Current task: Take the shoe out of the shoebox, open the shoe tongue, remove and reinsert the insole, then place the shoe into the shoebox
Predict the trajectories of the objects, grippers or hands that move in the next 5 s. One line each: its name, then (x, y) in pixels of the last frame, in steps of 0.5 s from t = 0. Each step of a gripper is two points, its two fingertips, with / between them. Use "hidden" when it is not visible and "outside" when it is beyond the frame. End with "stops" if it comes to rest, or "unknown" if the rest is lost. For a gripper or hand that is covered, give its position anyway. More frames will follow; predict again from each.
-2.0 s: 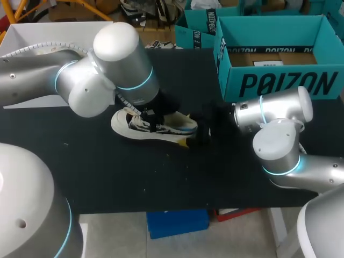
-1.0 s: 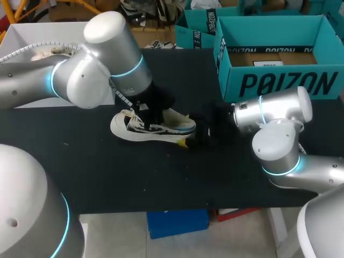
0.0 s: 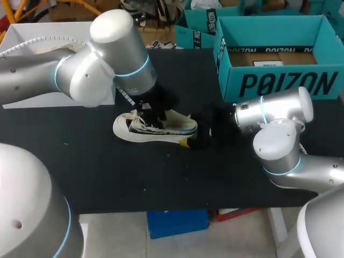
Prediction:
blue insole: (157, 127) (157, 128) (157, 128) (158, 127) (159, 126) (160, 125) (163, 125) (164, 125) (165, 125) (168, 117) (172, 105)
robot's left gripper: (164, 123)/(163, 131) (165, 125)/(163, 134) (165, 125)/(163, 135) (164, 129)/(164, 130) (164, 127)/(164, 127) (164, 126)/(164, 127) (171, 126)/(170, 127) (178, 120)/(173, 137) (185, 122)/(182, 134) (188, 124)/(188, 126) (179, 121)/(179, 124)

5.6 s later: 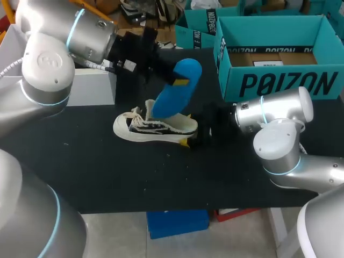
blue insole: (177, 90) (177, 86) (179, 84) (187, 82) (185, 77) (181, 71) stops
robot's left gripper: (189, 80)/(188, 83) (189, 72)/(189, 74) (189, 64)/(188, 65) (189, 57)/(188, 58) (184, 44)/(184, 45) (180, 41)/(180, 42) stops
robot's right gripper: (179, 141)/(182, 124) (179, 141)/(182, 124) (179, 141)/(182, 124) (179, 141)/(182, 124) (179, 141)/(182, 124) (179, 141)/(182, 124) (185, 144)/(188, 125) (196, 137)/(198, 118) (195, 123)/(198, 105) (189, 120)/(192, 101) (186, 122)/(189, 103)

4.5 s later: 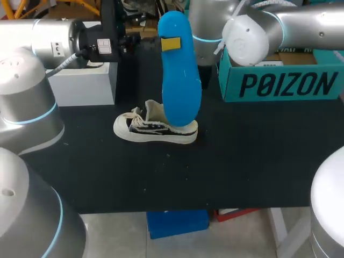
robot's right gripper: (189, 120)/(192, 101) (186, 122)/(189, 103) (183, 123)/(187, 104) (184, 123)/(187, 104) (183, 122)/(188, 103) (187, 122)/(191, 102) (188, 125)/(192, 104) (189, 131)/(193, 111) (189, 135)/(193, 115) (189, 139)/(194, 119) (188, 140)/(193, 120)

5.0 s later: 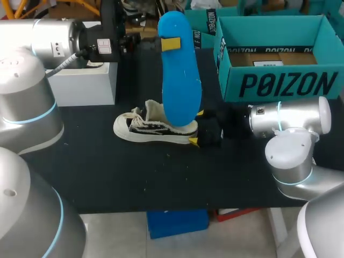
black and white canvas shoe: (155, 125) (155, 125) (155, 125) (155, 125) (155, 125) (155, 125) (155, 124) (155, 123) (161, 114) (170, 104) (169, 104)
robot's right gripper: (188, 140)/(193, 120) (191, 137)/(195, 116) (186, 125)/(188, 106) (170, 124)/(173, 106) (164, 126)/(167, 108) (162, 128)/(165, 111) (163, 124)/(164, 119) (163, 121)/(164, 121) (179, 101)/(179, 100) (183, 97)/(184, 96) (182, 101)/(182, 101)

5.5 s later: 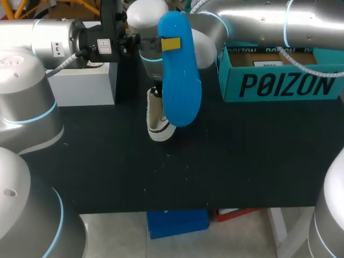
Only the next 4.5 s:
black and white canvas shoe: (166, 106) (167, 113) stops
blue insole: (181, 69) (181, 70) (181, 69) (181, 69) (181, 69) (181, 69) (181, 69) (180, 73) (178, 77) (177, 82)
robot's left gripper: (180, 41)/(180, 42) (180, 41)/(180, 42) (180, 41)/(180, 42) (180, 41)/(180, 42) (180, 41)/(180, 42) (180, 41)/(180, 42) (180, 41)/(180, 42) (181, 43)/(181, 44) (179, 75)/(179, 78) (180, 76)/(180, 79)
robot's right gripper: (178, 112)/(179, 112) (176, 118)/(177, 118) (173, 113)/(190, 117) (181, 96)/(205, 106) (188, 89)/(210, 102) (190, 85)/(209, 102) (193, 78)/(205, 99) (197, 73)/(198, 94) (201, 74)/(194, 94) (201, 74)/(194, 95)

